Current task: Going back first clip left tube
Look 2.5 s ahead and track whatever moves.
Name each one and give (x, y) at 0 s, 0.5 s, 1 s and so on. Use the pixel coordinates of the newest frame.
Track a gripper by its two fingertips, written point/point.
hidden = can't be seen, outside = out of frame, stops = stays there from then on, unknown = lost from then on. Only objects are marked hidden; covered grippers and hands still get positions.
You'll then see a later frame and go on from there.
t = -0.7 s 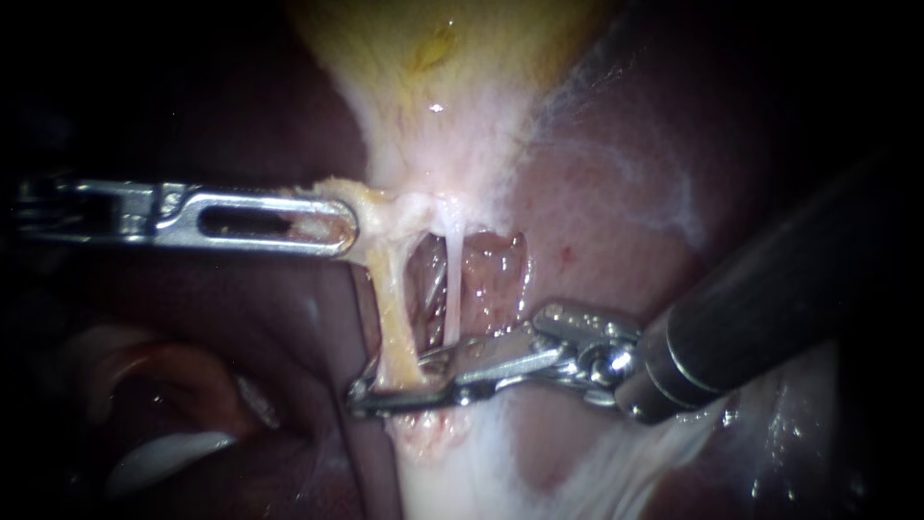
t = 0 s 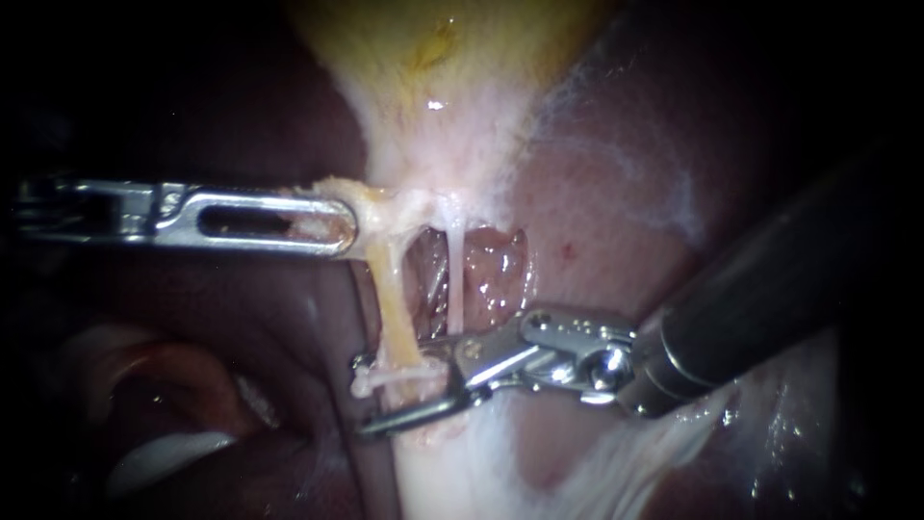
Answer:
white surgical clip: (394, 377) (399, 376) (396, 381) (397, 381) (408, 384) (416, 387)
left gripper: (355, 228)/(349, 221) (355, 228)/(349, 221) (354, 228)/(348, 221) (354, 231)/(348, 224) (375, 234)/(369, 227) (408, 238)/(401, 230)
right gripper: (354, 363)/(360, 430) (397, 326)/(394, 409) (484, 290)/(492, 374) (550, 253)/(560, 341) (556, 255)/(565, 344) (559, 257)/(568, 346)

